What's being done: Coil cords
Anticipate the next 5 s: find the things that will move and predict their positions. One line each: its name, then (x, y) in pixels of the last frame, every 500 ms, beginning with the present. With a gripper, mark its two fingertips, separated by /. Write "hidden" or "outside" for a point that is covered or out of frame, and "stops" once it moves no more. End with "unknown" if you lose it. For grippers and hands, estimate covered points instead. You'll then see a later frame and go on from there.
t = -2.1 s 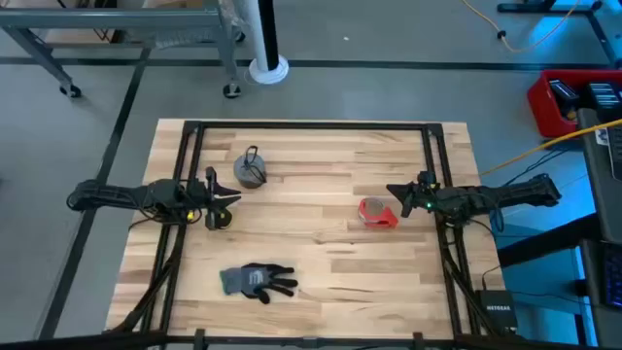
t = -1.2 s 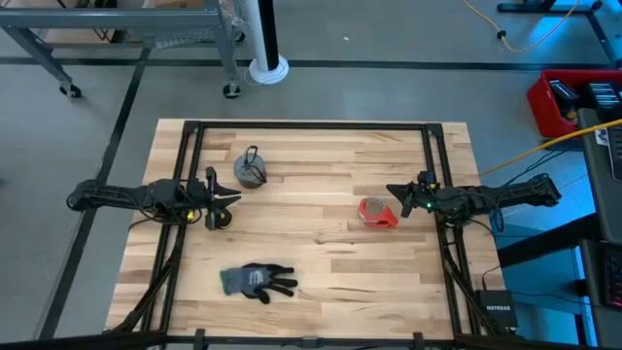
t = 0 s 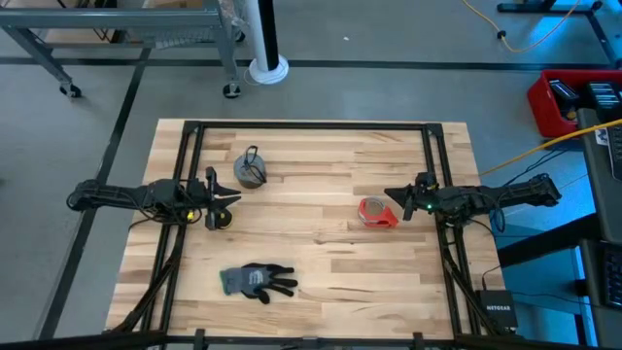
black spool of yellow wire: (222, 219) (222, 219) (222, 219) (222, 219) (222, 219) (222, 219) (222, 219) (222, 219) (236, 221) (251, 223) (261, 225)
robot's left gripper: (241, 194)/(242, 198) (241, 194)/(241, 198) (241, 189)/(241, 192) (234, 183)/(235, 186) (233, 171)/(234, 174) (233, 191)/(237, 197) (220, 201)/(225, 207) (209, 206)/(215, 212) (208, 212)/(214, 217) (241, 220)/(247, 224) (254, 214)/(259, 218)
robot's right gripper: (384, 191)/(384, 191) (389, 181)/(389, 180) (389, 177)/(389, 177) (385, 177)/(385, 177) (378, 184)/(378, 185) (374, 189)/(374, 190) (362, 202)/(363, 203) (349, 213)/(350, 213) (345, 219)/(346, 218) stops

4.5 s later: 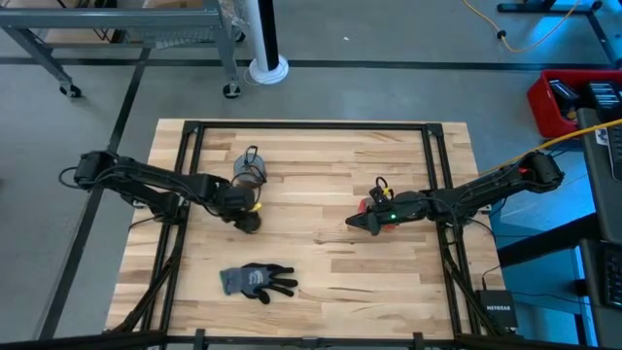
black spool of yellow wire: (251, 223) (261, 225) (271, 227) (283, 229) (293, 232) (296, 227) stops
robot's left gripper: (241, 220)/(247, 224) (254, 214)/(259, 218) (260, 223)/(266, 225) (273, 227)/(278, 230) (284, 230)/(284, 230) (288, 214)/(288, 214) (295, 198)/(295, 198) (294, 192)/(297, 196) (250, 167)/(252, 174) (228, 194)/(232, 196) (255, 216)/(258, 216)
robot's right gripper: (345, 222)/(346, 221) (345, 222)/(346, 220) (345, 222)/(346, 220) (345, 222)/(346, 220) (345, 222)/(346, 220) (344, 208)/(346, 207) stops

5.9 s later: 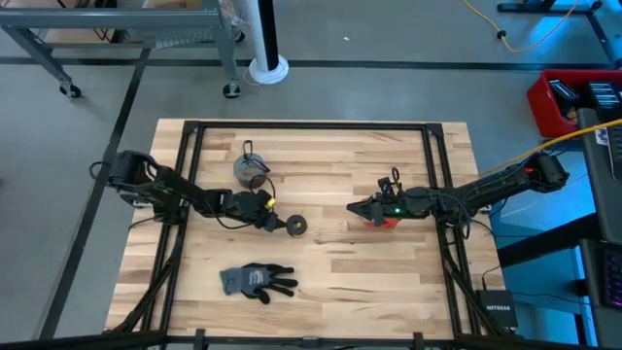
black spool of yellow wire: (296, 227) (300, 227) (303, 226) (302, 226) (301, 223) (301, 223) (302, 223) (305, 227) (306, 219) (307, 203) (304, 204)
robot's left gripper: (284, 225)/(287, 226) (291, 228)/(294, 230) (293, 227)/(293, 227) (292, 229)/(292, 229) (291, 224)/(293, 226) (291, 218)/(295, 220) (293, 220)/(296, 222) (297, 225)/(299, 226) (299, 221)/(299, 221) (300, 203)/(300, 203) (295, 207)/(295, 207)
robot's right gripper: (346, 207)/(347, 206) (346, 207)/(347, 206) (346, 208)/(347, 206) (346, 208)/(347, 206) (346, 208)/(347, 207) (346, 208)/(347, 207) (346, 208)/(347, 207) (346, 208)/(347, 207) (346, 208)/(347, 206) (346, 204)/(347, 203) (326, 207)/(328, 205)

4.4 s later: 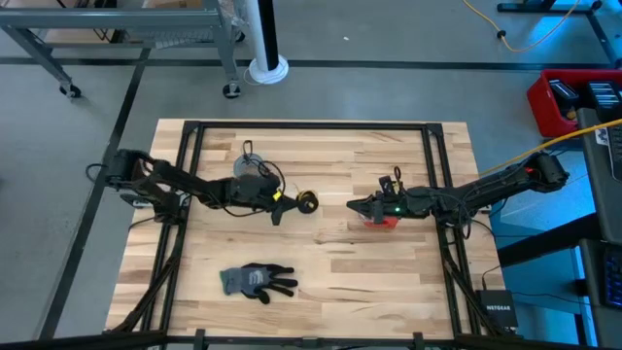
black spool of yellow wire: (307, 202) (305, 204) (303, 205) (302, 215) (302, 217) (302, 217) (301, 218) (301, 218) (304, 204) (314, 178) (310, 172)
robot's left gripper: (301, 205)/(301, 205) (295, 206)/(295, 206) (293, 207)/(293, 207) (290, 219)/(290, 219) (290, 218)/(290, 218) (290, 218)/(290, 218) (290, 218)/(290, 218) (292, 214)/(291, 216) (294, 195)/(293, 201) (293, 185)/(293, 190) (302, 180)/(305, 186)
robot's right gripper: (346, 204)/(347, 203) (334, 205)/(335, 204) (317, 211)/(319, 208) (316, 210)/(318, 207) (315, 211)/(316, 207) (312, 207)/(313, 204) (305, 214)/(306, 211) (306, 212)/(306, 212) (309, 201)/(309, 201) (321, 169)/(321, 169) (317, 162)/(317, 162)

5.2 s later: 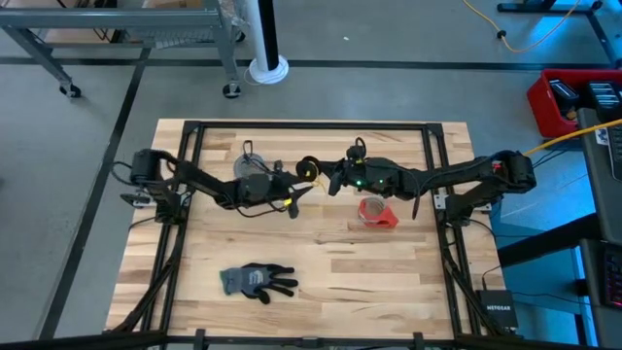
black spool of yellow wire: (308, 169) (309, 168) (312, 166) (313, 170) (312, 172) (313, 159) (318, 156) (318, 165) (319, 165) (319, 168) (316, 175)
robot's left gripper: (310, 180)/(313, 187) (318, 180)/(320, 185) (322, 193)/(322, 193) (326, 192)/(326, 192) (291, 185)/(291, 185) (288, 200)/(288, 201) (310, 209)/(310, 209) (311, 194)/(311, 194) (293, 194)/(293, 194) (281, 173)/(281, 173) (267, 144)/(267, 144)
robot's right gripper: (316, 163)/(316, 163) (316, 162)/(316, 162) (320, 158)/(320, 158) (318, 171)/(318, 171) (317, 168)/(317, 168) (323, 152)/(323, 152) (328, 151)/(328, 151) (326, 161)/(326, 161) (328, 160)/(328, 160) (329, 161)/(329, 161) (324, 171)/(324, 171)

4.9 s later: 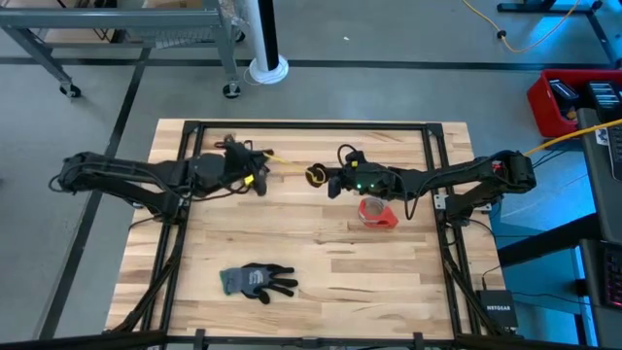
black spool of yellow wire: (316, 175) (317, 177) (319, 160) (323, 147) (321, 157) (319, 169) (317, 170) (309, 172) (311, 165) (322, 150) (330, 139)
robot's left gripper: (272, 151)/(272, 151) (252, 132)/(252, 132) (250, 176)/(250, 176) (297, 213)/(297, 213) (310, 199)/(310, 199) (296, 165)/(296, 165) (255, 138)/(255, 138) (215, 141)/(215, 141) (225, 170)/(225, 170) (264, 191)/(264, 191) (283, 200)/(283, 200)
robot's right gripper: (324, 170)/(324, 170) (324, 171)/(324, 171) (326, 154)/(326, 154) (332, 143)/(332, 143) (330, 151)/(330, 151) (328, 162)/(328, 162) (325, 166)/(325, 166) (314, 172)/(314, 172) (315, 146)/(315, 146) (334, 131)/(334, 131) (341, 138)/(341, 138)

